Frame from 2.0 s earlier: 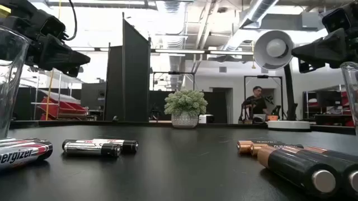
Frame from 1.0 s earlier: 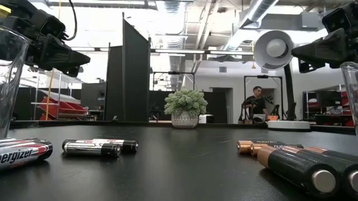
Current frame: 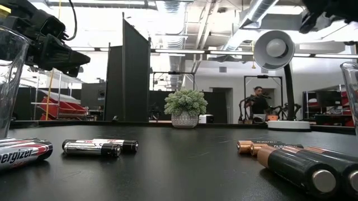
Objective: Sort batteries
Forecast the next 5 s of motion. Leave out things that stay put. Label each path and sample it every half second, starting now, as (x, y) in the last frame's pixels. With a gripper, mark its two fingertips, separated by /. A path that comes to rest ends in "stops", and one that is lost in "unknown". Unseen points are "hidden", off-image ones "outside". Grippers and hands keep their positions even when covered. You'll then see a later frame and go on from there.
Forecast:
small Duracell battery: (261, 147) (261, 147) (261, 147) (261, 147) (261, 147) (261, 147) (261, 146) (258, 145) (253, 144) (249, 142) (244, 141)
small Duracell battery: (276, 150) (276, 150) (276, 150) (276, 150) (276, 150) (276, 150) (270, 149) (261, 149) (260, 149) (256, 147) (254, 147)
left gripper: (89, 58)/(89, 61) (90, 57)/(90, 60) (91, 55)/(91, 58) (92, 57)/(92, 60) (91, 56)/(93, 60) (81, 44)/(93, 55) (77, 34)/(92, 48) (76, 35)/(91, 48) (76, 36)/(91, 49) stops
right gripper: outside outside (214, 8)/(228, 19) (221, 74)/(211, 42) (238, 105)/(221, 102) (251, 113)/(236, 115) (259, 129)/(247, 128) (263, 144)/(250, 139) (261, 148)/(250, 142) (254, 147)/(248, 143) (246, 145)/(243, 142)

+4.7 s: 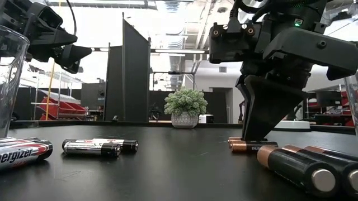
small Duracell battery: (248, 142) (241, 140) (235, 139) (233, 138) (242, 114) (255, 84) (281, 32) hidden hidden hidden hidden
left gripper: (77, 38)/(92, 51) (77, 38)/(92, 51) (77, 38)/(92, 51) (77, 38)/(92, 51) (78, 38)/(92, 51) (78, 39)/(92, 51) (79, 39)/(93, 51) (81, 40)/(94, 53) (84, 42)/(95, 53) stops
right gripper: (251, 146)/(247, 143) (244, 144)/(241, 142) (237, 143)/(235, 140) (234, 142)/(233, 140) (243, 118)/(241, 116) (254, 88)/(252, 85) (280, 36)/(278, 34) outside outside outside outside

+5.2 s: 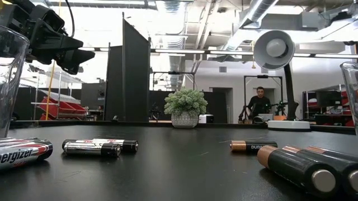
left gripper: (83, 44)/(95, 54) (83, 45)/(95, 55) (84, 46)/(95, 56) (84, 47)/(95, 58) (83, 49)/(95, 59) (83, 49)/(95, 59) (83, 50)/(94, 59) (83, 52)/(94, 62) stops
right gripper: outside outside outside outside outside outside (288, 47)/(289, 43) (270, 108)/(262, 105) (265, 154)/(254, 149) (261, 153)/(255, 149) (258, 152)/(253, 149)

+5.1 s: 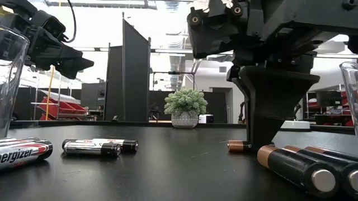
small Duracell battery: (251, 146) (230, 115) (193, 21) hidden hidden hidden hidden hidden hidden hidden hidden
right gripper: (258, 152)/(253, 149) (237, 122)/(233, 119) (201, 31)/(195, 31) outside outside outside outside outside outside outside outside

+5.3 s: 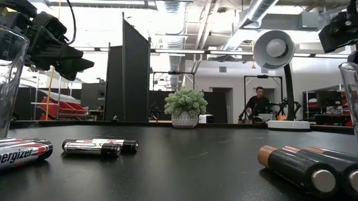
right gripper: outside outside (306, 41)/(295, 21) (307, 117)/(291, 109) (311, 148)/(292, 145) (314, 149)/(295, 146) (317, 150)/(298, 147) (325, 151)/(303, 147) (332, 153)/(309, 148) (330, 157)/(308, 152) (328, 160)/(307, 155)

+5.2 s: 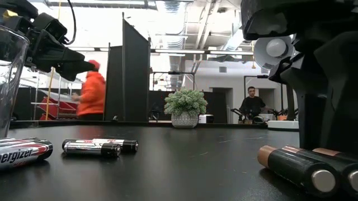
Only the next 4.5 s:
Duracell battery: hidden hidden hidden hidden (213, 14) hidden hidden hidden (317, 18) hidden
right gripper: (328, 162)/(307, 156) (321, 162)/(308, 157) (314, 163)/(305, 159) (255, 87)/(249, 83) (228, 24)/(224, 20) outside outside outside (330, 23)/(327, 20) outside

